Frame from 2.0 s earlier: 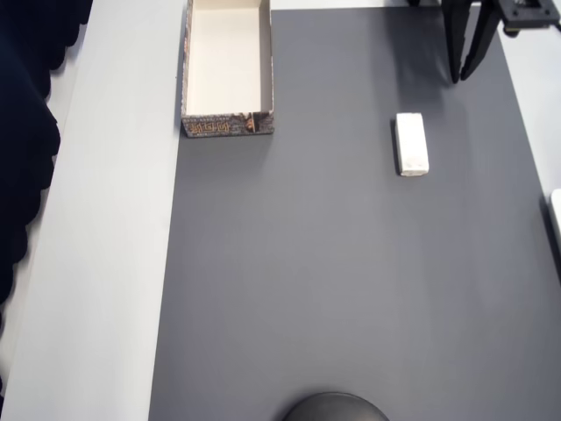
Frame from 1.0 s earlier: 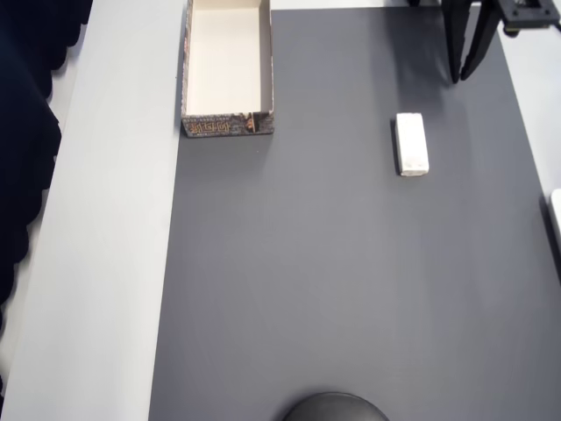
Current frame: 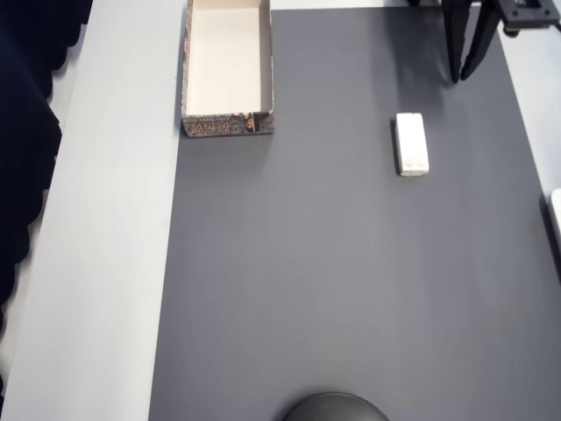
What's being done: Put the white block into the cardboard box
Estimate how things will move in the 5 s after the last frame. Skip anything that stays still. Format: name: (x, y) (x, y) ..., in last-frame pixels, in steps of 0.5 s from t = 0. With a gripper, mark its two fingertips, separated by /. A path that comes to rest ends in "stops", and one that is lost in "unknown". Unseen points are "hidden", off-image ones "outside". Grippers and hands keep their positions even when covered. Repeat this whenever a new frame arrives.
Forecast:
black robot gripper: (455, 82)/(463, 80) (452, 80)/(460, 77) (448, 80)/(456, 78) (437, 97)/(446, 95) (426, 114)/(435, 112) (417, 125)/(426, 124) (410, 130)/(419, 128) (405, 131)/(424, 128) (402, 131)/(433, 128) (398, 131)/(442, 127) (393, 143)/(440, 139)

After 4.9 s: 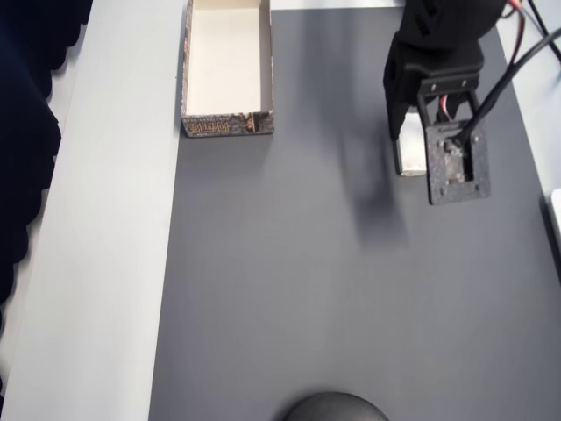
white block: (412, 144) (412, 144) (412, 144) (413, 141) (414, 138) (415, 119) (415, 92) hidden (253, 8) (236, 15) (228, 15)
black robot gripper: (394, 140)/(441, 137) (390, 153)/(437, 148) (388, 157)/(434, 153) (392, 154)/(433, 151) (396, 151)/(432, 149) (398, 131)/(431, 129) (368, 81)/(403, 82) (297, 28)/(331, 32) (234, 13)/(267, 20) (217, 25)/(251, 32) (212, 26)/(244, 28)

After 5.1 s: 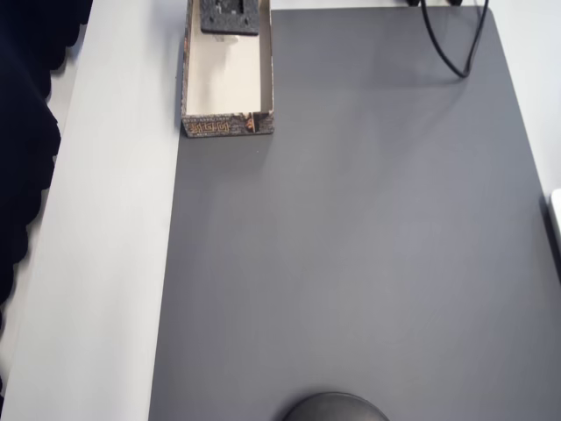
white block: (227, 14) hidden hidden hidden hidden (227, 71) stops
black robot gripper: (211, 25)/(244, 26) (212, 49)/(244, 49) (212, 67)/(242, 66) (211, 75)/(243, 74) (208, 78)/(253, 74) (206, 43)/(252, 47) (237, 8)/(280, 18) (365, 21)/(381, 22) (460, 38)/(469, 37) (472, 59)/(481, 56) (470, 71)/(478, 68)

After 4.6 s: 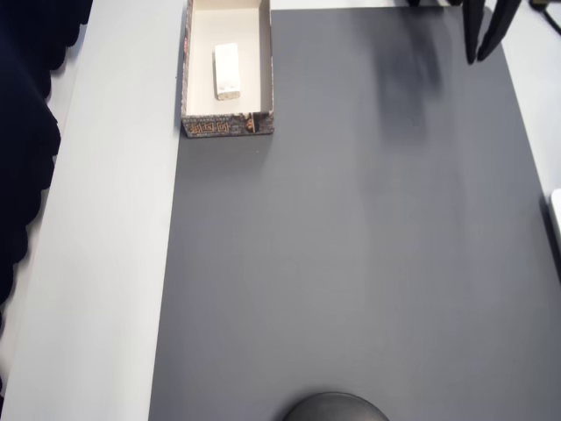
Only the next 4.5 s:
black robot gripper: (471, 63)/(479, 60) (470, 73)/(478, 70) (469, 82)/(477, 79) (466, 88)/(474, 85) (457, 82)/(465, 80) (455, 82)/(463, 80) (452, 82)/(460, 80) stops

